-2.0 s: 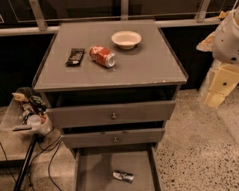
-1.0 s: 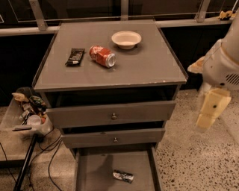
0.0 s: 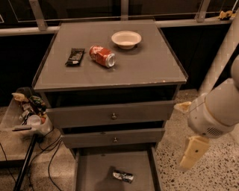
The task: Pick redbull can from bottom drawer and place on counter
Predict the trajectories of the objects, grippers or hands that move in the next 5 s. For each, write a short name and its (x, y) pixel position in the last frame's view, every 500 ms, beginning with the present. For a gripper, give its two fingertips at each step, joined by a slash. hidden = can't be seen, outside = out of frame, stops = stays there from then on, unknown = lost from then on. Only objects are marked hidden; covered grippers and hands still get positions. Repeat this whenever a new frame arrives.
robot gripper: (174, 107)/(181, 170) (165, 119)/(170, 181) (161, 123)/(166, 184) (152, 134)/(157, 187) (143, 145)/(147, 189) (137, 153)/(140, 190) (134, 155)/(137, 190) (139, 148)/(133, 190) (143, 145)/(134, 185) stops

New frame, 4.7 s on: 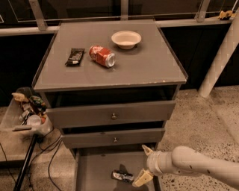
robot gripper: (142, 145)/(134, 185) (143, 146)/(134, 185) (143, 149)/(135, 186) (139, 153)/(131, 187) (137, 154)/(130, 188) (135, 158)/(128, 190) (135, 160)/(127, 190) (136, 162)/(127, 190) (138, 162)/(128, 190) (137, 163)/(127, 190) (136, 164)/(126, 190)

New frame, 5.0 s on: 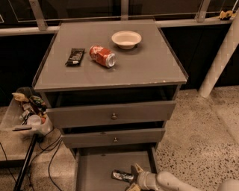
crumpled silver Red Bull can: (123, 176) (123, 176) (123, 176) (122, 176) (122, 176) (122, 175) (126, 174) (129, 172) (130, 168) (130, 162) (137, 156)
robot gripper: (136, 164)/(126, 190) (132, 167)/(125, 188) (129, 169)/(123, 186) (126, 171)/(122, 183) (126, 172)/(122, 181) (126, 171)/(123, 180) (130, 170)/(126, 179) (134, 169)/(130, 177) (134, 164)/(130, 173) (134, 158)/(130, 168) (141, 151)/(138, 162)

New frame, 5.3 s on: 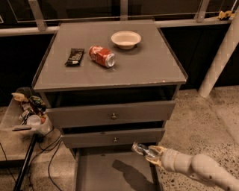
crumpled silver Red Bull can: (145, 151) (151, 146) (156, 140) (161, 132) (168, 121) (164, 106) (162, 98) (147, 80) (140, 72) (137, 68) (140, 62)
robot gripper: (149, 147)/(146, 158) (155, 142)/(152, 153) (161, 136)/(157, 148) (166, 127)/(163, 140) (174, 115)/(171, 129) (170, 100)/(167, 115) (167, 91)/(164, 107) (152, 73)/(150, 89) (145, 64)/(143, 81) (142, 61)/(139, 77) (145, 55)/(141, 71)

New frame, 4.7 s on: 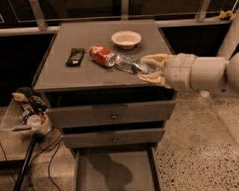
crumpled silver Red Bull can: (136, 66) (142, 59) (147, 52) (143, 42) (142, 38) (143, 37) (144, 38) (145, 42) (145, 48) (145, 54) (144, 57)
robot gripper: (141, 59)/(138, 76) (147, 53)/(142, 69) (153, 47)/(146, 62) (150, 36)/(144, 51) (150, 31)/(144, 45) (150, 29)/(146, 42) (150, 30)/(146, 42) (150, 34)/(147, 45) (150, 41)/(147, 51) (150, 47)/(147, 57) (149, 50)/(146, 60)

